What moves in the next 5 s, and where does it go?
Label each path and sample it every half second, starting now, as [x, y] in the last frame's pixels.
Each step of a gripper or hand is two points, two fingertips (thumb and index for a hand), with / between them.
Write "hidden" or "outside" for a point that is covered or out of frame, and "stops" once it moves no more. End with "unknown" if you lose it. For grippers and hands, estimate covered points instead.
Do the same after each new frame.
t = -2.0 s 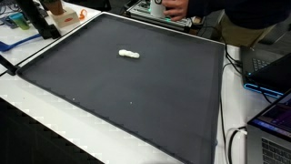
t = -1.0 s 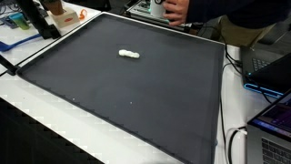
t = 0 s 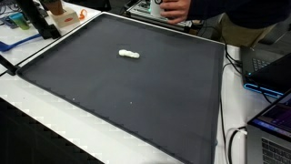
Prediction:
teal scoop with black grip block: hidden [174, 7] [146, 7] [122, 5] hidden hidden hidden hidden [151, 12] [145, 15] [136, 15]
hand on the left: [166, 1]/[161, 1] [232, 8]/[229, 11] [261, 10]/[258, 14] outside [282, 25]/[279, 29] [286, 28]/[283, 31] [284, 28]/[281, 32] [280, 27]/[277, 31] stops
gripper: outside outside outside outside outside outside outside outside outside/[161, 2] outside/[153, 3] [133, 0]/[146, 5]

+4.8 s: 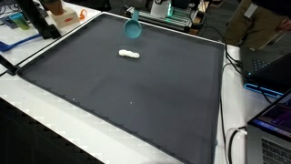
teal scoop with black grip block: [135, 15] [136, 15] [136, 18] [137, 22] [139, 27] [139, 32] [140, 37] [139, 37] [142, 35] [150, 69] [149, 88]
hand on the left: [279, 25]/[276, 30] [280, 25]/[277, 29] [281, 24]/[277, 29] [280, 24]/[277, 29] [280, 24]/[277, 29] [281, 25]/[278, 29] [284, 26]/[281, 30] [283, 26]/[280, 31] [286, 27]/[283, 32] [277, 28]/[274, 33] [249, 30]/[245, 34]
gripper: [133, 1]/[145, 5] [134, 1]/[145, 5] [132, 6]/[143, 9] [137, 12]/[148, 14] [140, 20]/[150, 21] [138, 24]/[147, 25] [139, 33]/[148, 34] [139, 36]/[148, 36] [134, 12]/[145, 15] outside outside

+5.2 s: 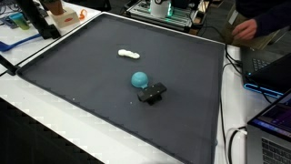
teal scoop with black grip block: [148, 88] [146, 88] [207, 52] [269, 17] [286, 32] [286, 35] stops
hand on the left: [236, 31]/[232, 34] [146, 88]/[147, 103] [206, 49]/[205, 63] [272, 5]/[269, 18] outside outside outside outside outside outside outside
gripper: outside outside outside outside outside [157, 2]/[179, 8] [144, 10]/[159, 20] [138, 14]/[151, 24] [137, 23]/[150, 32] [140, 21]/[154, 28] [140, 17]/[155, 25]

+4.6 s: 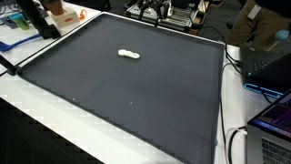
gripper: [140, 20]/[155, 27] [141, 18]/[155, 25] [144, 27]/[159, 33] [139, 26]/[153, 33] [134, 21]/[149, 29] [130, 24]/[144, 32] [131, 25]/[145, 33] [128, 27]/[142, 36] [124, 34]/[137, 43] [121, 34]/[133, 43] [120, 33]/[132, 42]

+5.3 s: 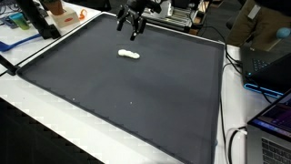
gripper: [119, 31]/[132, 40] [118, 28]/[131, 36] [121, 33]/[134, 41] [119, 36]/[132, 43] [109, 26]/[123, 34] [112, 28]/[126, 35] [116, 28]/[131, 35] [113, 25]/[127, 33] [108, 24]/[122, 32] [109, 33]/[123, 41] [117, 41]/[129, 48]

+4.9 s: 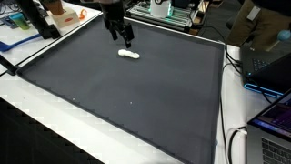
teal scoop with black grip block: [289, 35] [288, 35] [288, 36] [287, 36] [286, 37] [285, 39] [285, 40] [286, 42] [282, 39] [279, 27] [276, 11]
hand on the left: outside outside outside outside outside outside outside outside outside [280, 30]/[279, 37] [273, 16]/[269, 24]
gripper: [115, 40]/[128, 47] [117, 42]/[129, 49] [116, 43]/[129, 50] [118, 46]/[129, 54] [115, 33]/[128, 40] [118, 12]/[135, 17] [123, 9]/[141, 13] [128, 2]/[145, 7] [126, 5]/[144, 8] [133, 1]/[150, 6] outside/[154, 4]

